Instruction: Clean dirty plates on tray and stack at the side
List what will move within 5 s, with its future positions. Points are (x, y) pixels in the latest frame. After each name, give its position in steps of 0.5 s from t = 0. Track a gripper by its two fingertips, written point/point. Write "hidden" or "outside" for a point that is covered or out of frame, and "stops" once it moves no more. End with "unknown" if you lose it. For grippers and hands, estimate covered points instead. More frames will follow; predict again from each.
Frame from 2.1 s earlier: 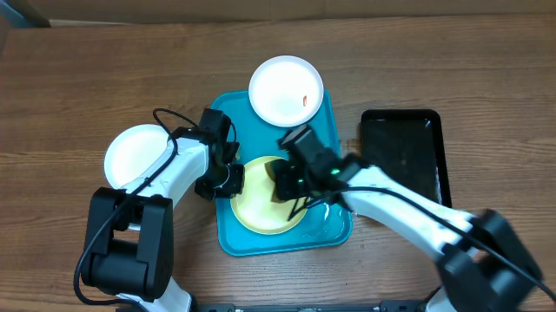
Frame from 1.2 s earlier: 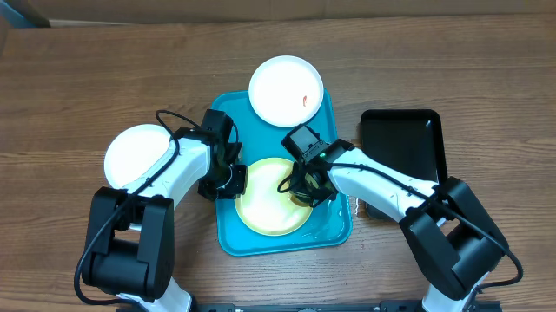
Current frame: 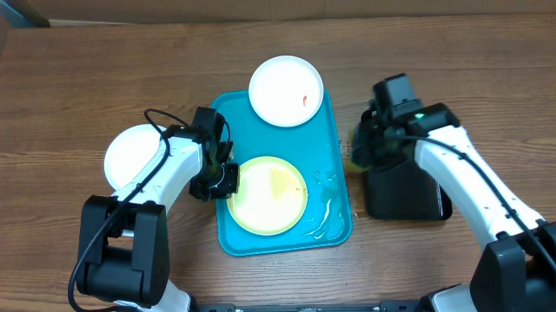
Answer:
yellow plate: (267, 196) (266, 196) (265, 196) (266, 196) (266, 196) (287, 191) (291, 188) (290, 189) (282, 190) (270, 192) (255, 184)
green and yellow sponge: (358, 149) (307, 176) (281, 192) (288, 192) (290, 192) (308, 190) (311, 188) (311, 187) (308, 184) (325, 169) (366, 159)
robot's left gripper: (227, 196)/(227, 196) (225, 194)/(225, 193) (224, 192)/(224, 192) (221, 183)/(232, 183) (228, 194)/(228, 194) (214, 188)/(214, 188) (228, 176)/(237, 175) (250, 185)/(257, 184) (244, 195)/(244, 195) (230, 195)/(230, 195) (220, 190)/(220, 190)
robot's right gripper: (356, 155)/(356, 155) (279, 183)/(279, 183) (292, 194)/(292, 194) (294, 192)/(294, 192) (296, 192)/(296, 192) (325, 191)/(325, 191) (325, 186)/(325, 186) (324, 186)/(324, 186) (322, 187)/(322, 187) (333, 169)/(333, 169) (393, 142)/(393, 142)

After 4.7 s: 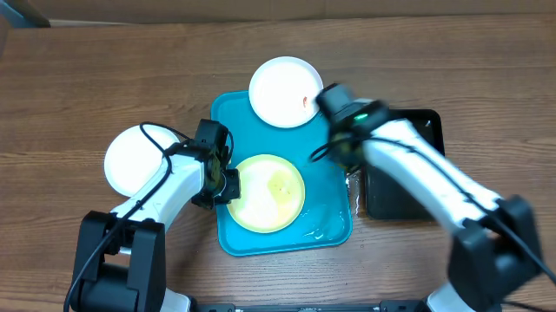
yellow plate: (265, 193) (249, 178) (291, 140) (341, 132) (368, 123) (381, 114) (390, 105) (389, 101) (391, 97) (394, 97) (396, 98)
green and yellow sponge: (347, 159) (378, 159) (387, 171) (400, 181) (406, 185) stops
robot's left gripper: (225, 197)/(225, 197) (211, 182)/(211, 182) (252, 131)/(252, 131) (307, 121)/(307, 121) (326, 114)/(327, 114) (353, 106)/(353, 106) (364, 86)/(364, 86) (365, 82)/(365, 82) (367, 77)/(367, 77) (387, 75)/(387, 75) (386, 75)/(386, 75)
robot's right gripper: (352, 153)/(352, 153) (392, 154)/(392, 154) (391, 170)/(391, 170) (419, 174)/(422, 176) (406, 181)/(428, 196) stops

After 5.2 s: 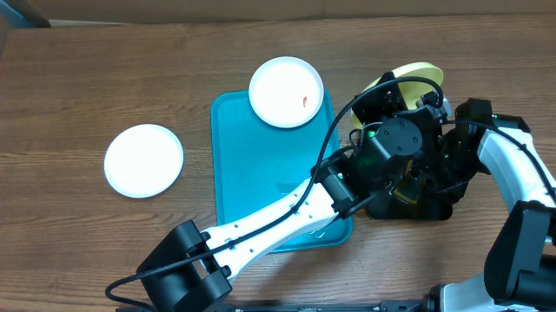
yellow plate: (397, 98) (354, 114) (254, 123) (142, 145) (144, 159) stops
white plate: (286, 91) (286, 91) (286, 91) (286, 91) (286, 91) (286, 91) (286, 91) (293, 117) (289, 149) (282, 165) (283, 168)
robot's left gripper: (386, 75)/(386, 75) (340, 97)/(340, 97) (179, 119)/(179, 119) (94, 179)/(94, 178) (93, 179)/(116, 158) (194, 84)/(229, 82) (246, 107)/(270, 106) (257, 118)/(257, 118) (249, 163)/(249, 163) (233, 170)/(252, 166) (244, 149)/(254, 151)

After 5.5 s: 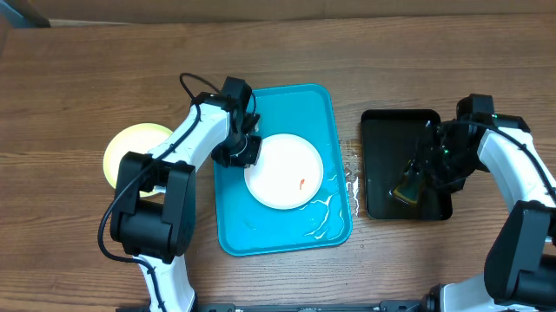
green and yellow sponge: (408, 185) (406, 184) (407, 185) (409, 187) (410, 186) (406, 187) (404, 188) (401, 188) (348, 160) (297, 168) (295, 176)
robot's right gripper: (407, 172)/(425, 184) (410, 183)/(419, 188) (411, 196)/(411, 196) (416, 168)/(436, 180) (416, 186)/(417, 186) (399, 173)/(413, 179) (395, 173)/(408, 179) (403, 188)/(403, 188) (357, 156)/(357, 156) (288, 169)/(288, 169) (303, 176)/(304, 176)

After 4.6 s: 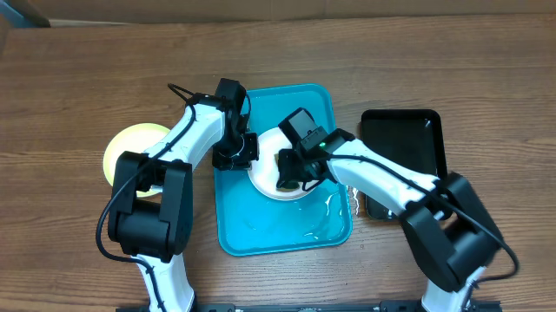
white plate: (287, 163) (287, 163) (286, 164) (286, 165) (285, 166) (290, 155) (296, 145) (361, 116) (397, 105) (407, 100) (403, 101)
green and yellow sponge: (288, 172) (297, 178) (329, 165) (361, 152) (394, 139) (397, 156) (400, 174) (400, 175) (400, 175) (400, 175) hidden
robot's left gripper: (248, 168)/(248, 167) (247, 168)/(248, 168) (252, 170)/(252, 170) (246, 169)/(246, 169) (246, 169)/(246, 169) (246, 168)/(246, 168) (257, 140)/(257, 140) (323, 95)/(323, 95) (373, 79)/(373, 79) (388, 72)/(388, 72) (400, 74)/(400, 74)
robot's right gripper: (291, 173)/(291, 173) (308, 176)/(308, 176) (331, 174)/(331, 174) (344, 161)/(344, 161) (405, 132)/(405, 132) (396, 156)/(416, 166) (469, 125)/(497, 159) (497, 131)/(517, 169) stops

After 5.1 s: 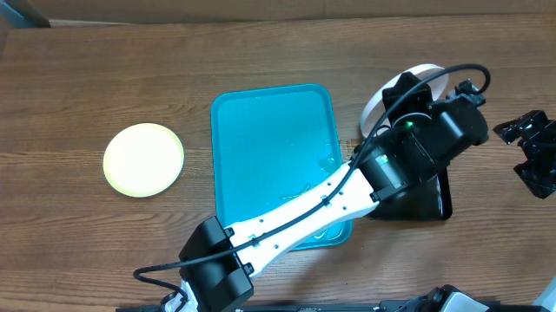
white plate: (404, 102) (400, 101) (369, 123) (286, 138) (170, 146) (138, 156) (144, 159) stops
robot's left gripper: (402, 75)/(402, 76) (399, 75)/(399, 75) (378, 89)/(378, 89) (225, 105)/(225, 105) (101, 140)/(101, 140) (91, 180)/(113, 164) (94, 140)/(142, 122) (134, 167)/(191, 166) (138, 162)/(193, 160) (142, 157)/(195, 155) (147, 153)/(198, 150)
robot's right gripper: (496, 130)/(516, 167) (496, 130)/(516, 167) (496, 130)/(515, 168) (496, 130)/(516, 167) (496, 129)/(516, 167) (496, 130)/(515, 167) (417, 121)/(451, 136) (347, 157)/(383, 151) (347, 162)/(384, 156) (396, 138)/(449, 122) (411, 176)/(460, 169)

